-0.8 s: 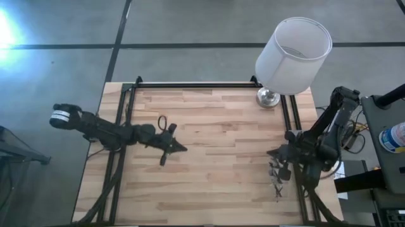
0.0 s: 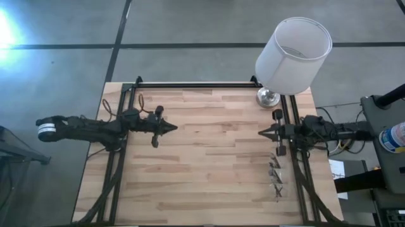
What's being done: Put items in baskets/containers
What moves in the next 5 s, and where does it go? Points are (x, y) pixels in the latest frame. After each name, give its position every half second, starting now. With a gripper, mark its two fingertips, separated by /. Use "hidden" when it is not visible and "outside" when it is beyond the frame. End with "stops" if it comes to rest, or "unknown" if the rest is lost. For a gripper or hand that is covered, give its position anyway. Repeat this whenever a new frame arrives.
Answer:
robot's left gripper: (178, 127)/(178, 127) (170, 127)/(170, 127) (165, 123)/(165, 123) (159, 123)/(159, 123) stops
robot's right gripper: (258, 134)/(258, 134) (257, 123)/(257, 123) (260, 117)/(260, 116) (260, 114)/(260, 114) (259, 113)/(259, 113) (256, 115)/(256, 115) stops

